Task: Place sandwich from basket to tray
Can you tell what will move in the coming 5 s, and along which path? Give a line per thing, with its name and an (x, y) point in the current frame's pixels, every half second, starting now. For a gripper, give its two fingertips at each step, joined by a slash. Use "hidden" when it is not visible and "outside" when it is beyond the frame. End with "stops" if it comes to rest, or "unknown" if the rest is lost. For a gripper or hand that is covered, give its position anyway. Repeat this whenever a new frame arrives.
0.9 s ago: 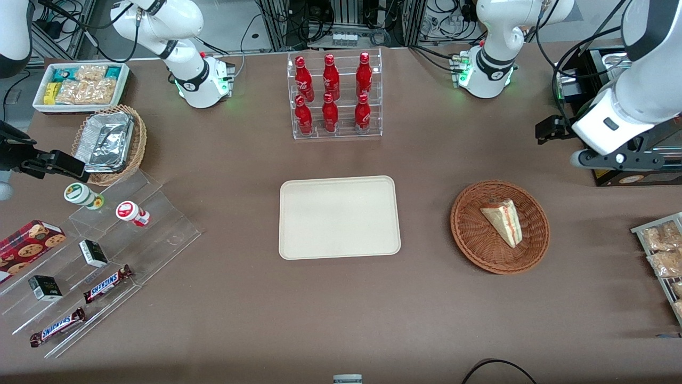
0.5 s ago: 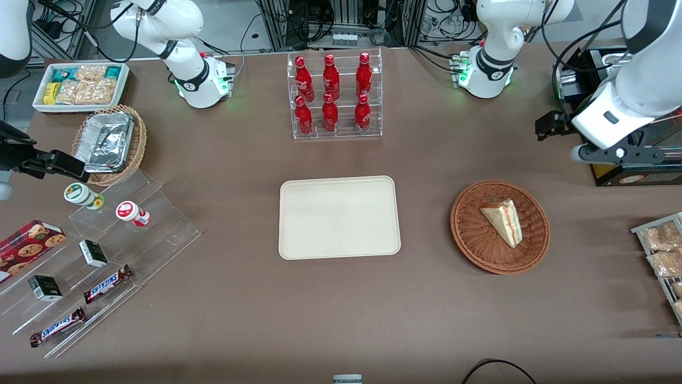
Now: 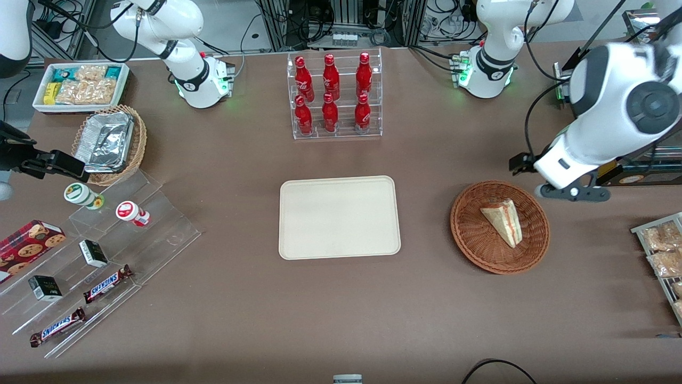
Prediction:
wrapped triangular sandwich: (504, 222) (504, 222) (504, 222) (504, 222) (504, 222) (504, 222) (504, 216) (449, 218) (388, 219) (348, 219) (344, 216)
gripper: (516, 172)/(554, 174) (506, 190)/(539, 192) (508, 203)/(538, 196) (501, 218)/(523, 201) (496, 221)/(517, 203) (493, 219)/(508, 207) (499, 205)/(507, 201) (450, 206)/(456, 205) (378, 204)/(384, 204) (346, 206)/(351, 205) (337, 205)/(343, 204)

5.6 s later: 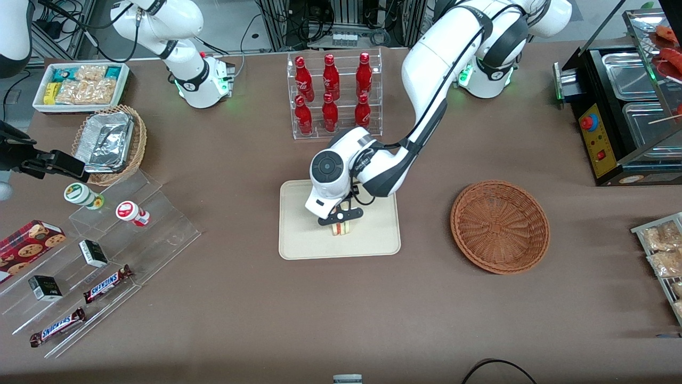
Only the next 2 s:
gripper: (336, 202)/(341, 201) (324, 207)/(346, 202) (321, 204)/(351, 197) (370, 203)/(406, 202) (454, 196)/(492, 202)

